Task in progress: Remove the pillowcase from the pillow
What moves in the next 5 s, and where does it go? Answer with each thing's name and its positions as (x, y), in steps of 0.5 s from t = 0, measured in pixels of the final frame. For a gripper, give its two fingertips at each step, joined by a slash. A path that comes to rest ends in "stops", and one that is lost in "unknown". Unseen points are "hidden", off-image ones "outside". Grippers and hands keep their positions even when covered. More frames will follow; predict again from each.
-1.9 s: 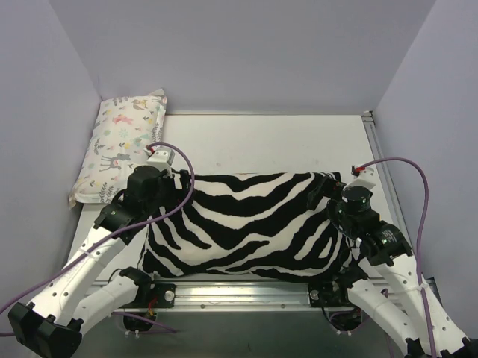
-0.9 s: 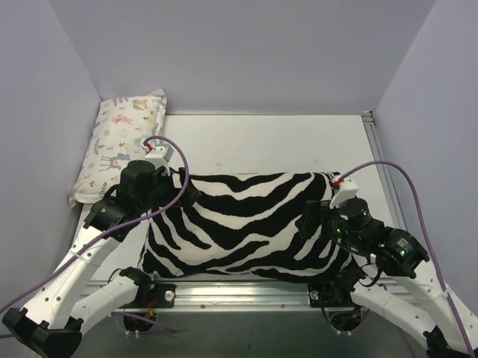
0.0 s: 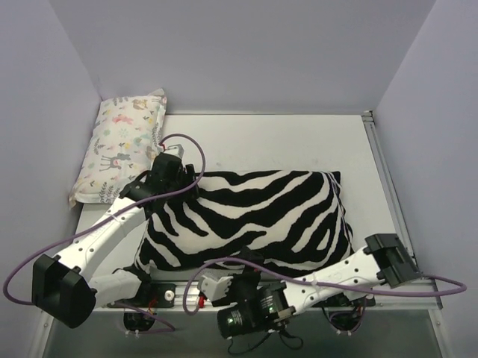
zebra and gray pillowcase: (245, 222) (245, 220) (245, 217) (234, 208) (257, 182) (258, 155) (252, 170) (246, 184) stops
robot's left gripper: (183, 194)/(200, 192) (184, 191)/(202, 189) (186, 189)/(204, 187) (179, 152)/(205, 152) (144, 135)/(174, 134) (171, 171)/(197, 168) (198, 174)/(223, 174) (229, 178)/(254, 183) (271, 177)/(296, 188) (302, 185)/(327, 199) (300, 185)/(308, 189)
robot's right gripper: (233, 273)/(243, 248) (230, 269)/(237, 250) (241, 241)/(241, 241) (228, 221)/(228, 220) (242, 154)/(243, 153) (241, 117)/(245, 117) (237, 130)/(250, 131) (239, 134)/(259, 136) (323, 124)/(346, 138) (342, 172)/(362, 192) (339, 176)/(358, 196)

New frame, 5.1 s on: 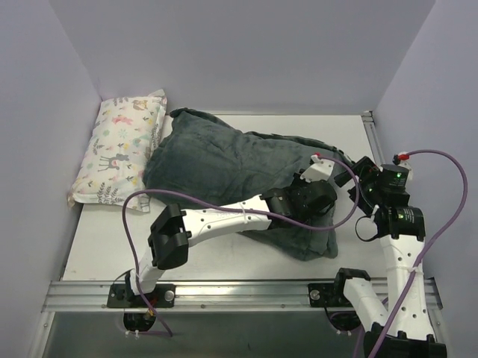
zebra and gray pillowcase: (246, 184) (244, 181) (240, 181) (240, 181) (238, 180) (235, 175) stops
robot's left gripper: (298, 184)/(302, 186) (266, 166)/(267, 167) (252, 172)/(252, 172) (252, 169)/(252, 169) (248, 169)/(248, 169) (246, 164)/(257, 165) (250, 156)/(269, 160) (261, 175)/(283, 182) (258, 185)/(261, 185) (256, 181)/(257, 181) (247, 176)/(247, 176)
robot's right gripper: (337, 177)/(355, 197) (306, 184)/(328, 196) (280, 178)/(305, 184) (331, 188)/(331, 188) (313, 203)/(314, 204) (296, 170)/(296, 170) (291, 167)/(292, 168) (308, 188)/(320, 196) (282, 198)/(305, 206) (309, 216)/(309, 216) (301, 223)/(301, 223)

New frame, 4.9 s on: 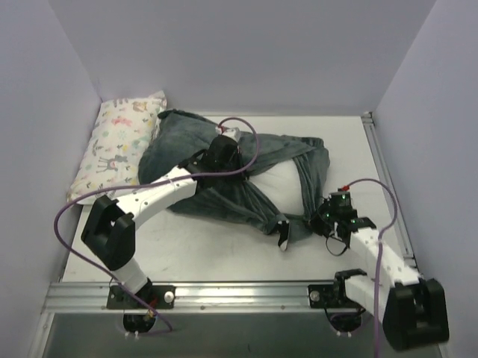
zebra and gray pillowcase: (233, 174) (233, 173) (233, 173) (233, 173) (234, 170) (234, 165) (231, 165) (230, 167) (230, 175) (228, 176) (223, 172)
white pillow: (235, 175) (235, 175) (235, 175) hidden hidden (234, 165) (232, 165) (231, 167) (230, 175) (230, 177) (228, 179)
robot's left gripper: (246, 174)/(247, 174) (247, 175)/(266, 179) (272, 168)/(297, 181) (277, 187)/(300, 201) (285, 190)/(285, 190) (284, 154)/(284, 154) (274, 143)/(274, 143) (257, 161)/(257, 161) (256, 173)/(256, 173) (256, 181)/(256, 181) (243, 199)/(243, 199)
robot's right gripper: (304, 223)/(304, 223) (299, 220)/(299, 220) (300, 221)/(300, 221) (301, 222)/(301, 222) (302, 219)/(302, 219) (302, 200)/(302, 200) (301, 210)/(301, 210) (300, 199)/(302, 200) (293, 187)/(311, 191) (303, 181)/(305, 181) (320, 176)/(321, 177)

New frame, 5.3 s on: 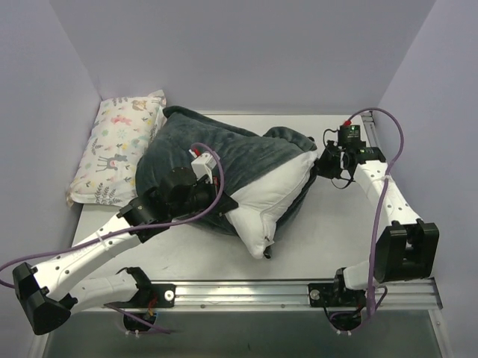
zebra and gray pillowcase: (220, 169) (213, 164) (215, 171) (218, 178) (211, 178) (206, 177) (209, 181) (217, 180) (221, 179) stops
white pillow: (227, 180) (226, 180) (228, 187) (232, 193) (233, 195) (233, 196) (236, 191) (240, 184) (241, 181) stops
robot's left gripper: (237, 204)/(237, 204) (238, 220)/(238, 220) (246, 224)/(246, 224) (251, 226)/(251, 226) (255, 232)/(255, 232) (257, 234)/(257, 234) (267, 226)/(267, 226) (292, 196)/(292, 196) (295, 190)/(295, 190) (290, 186)/(299, 188) (233, 172)/(253, 172)
robot's right gripper: (314, 170)/(315, 171) (291, 167)/(292, 168) (312, 147)/(327, 160) (292, 165)/(312, 171) (279, 165)/(279, 165) (251, 149)/(252, 150) (286, 119)/(310, 126) (291, 204)/(314, 207) (287, 214)/(310, 218) (294, 208)/(295, 209) (297, 198)/(298, 198)

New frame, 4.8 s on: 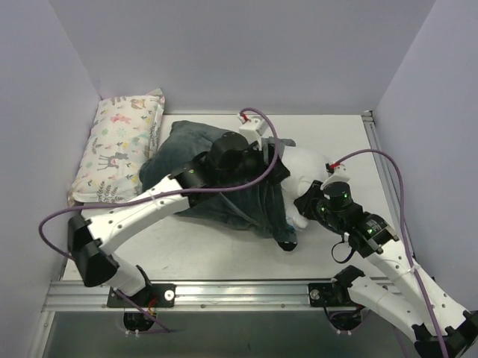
zebra and gray pillowcase: (223, 177) (223, 177) (222, 176) (219, 164) (216, 166) (228, 173) (222, 178) (214, 183) (211, 184) (213, 185) (228, 189)
white pillow: (242, 178) (244, 177) (248, 175) (267, 158) (273, 159) (272, 188) (268, 186) (261, 187) (259, 187) (263, 187) (280, 188)
robot's left gripper: (270, 168)/(289, 172) (210, 197)/(231, 195) (217, 184)/(217, 184) (183, 160)/(183, 160) (183, 165)/(183, 165) (188, 193)/(188, 193) (185, 206)/(185, 206) (177, 165)/(197, 160) (211, 136)/(232, 137) (219, 143)/(219, 143) (179, 130)/(179, 130)
robot's right gripper: (296, 202)/(297, 202) (296, 194)/(298, 194) (299, 190)/(301, 191) (331, 160)/(333, 161) (338, 161)/(340, 162) (335, 152)/(356, 166) (290, 175)/(310, 180) (285, 178)/(286, 179) (284, 176)/(285, 176) (299, 171)/(299, 171) (328, 173)/(329, 173)

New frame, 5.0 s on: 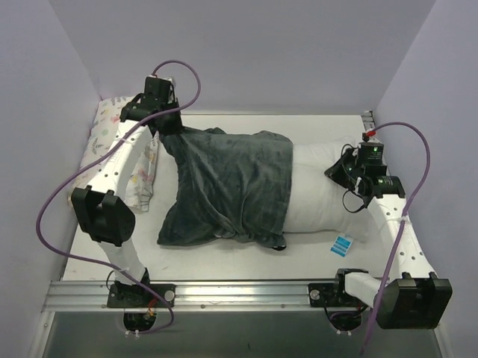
zebra and gray pillowcase: (229, 189) (217, 193) (222, 196) (223, 196) (221, 190) (208, 178) (185, 178) (180, 183) (193, 185) (198, 188) (196, 190)
white pillow: (281, 188) (275, 189) (279, 191) (280, 192) (278, 191) (283, 186) (287, 193) (298, 191) (319, 163) (319, 147) (305, 153)
robot's left gripper: (180, 131)/(180, 131) (137, 148)/(137, 148) (167, 146)/(188, 141) (185, 192)/(212, 193) (208, 221)/(220, 221) (174, 182)/(174, 182) (138, 172)/(138, 172) (149, 148)/(149, 148) (175, 187)/(175, 187) (188, 209)/(188, 209) (204, 224)/(204, 224)
robot's right gripper: (328, 173)/(329, 173) (327, 174)/(328, 174) (323, 169)/(337, 177) (288, 189)/(316, 189) (287, 201)/(293, 200) (308, 173)/(309, 173) (326, 174)/(327, 174) (336, 167)/(337, 167) (340, 121)/(340, 121) (334, 92)/(334, 92) (309, 158)/(310, 158)

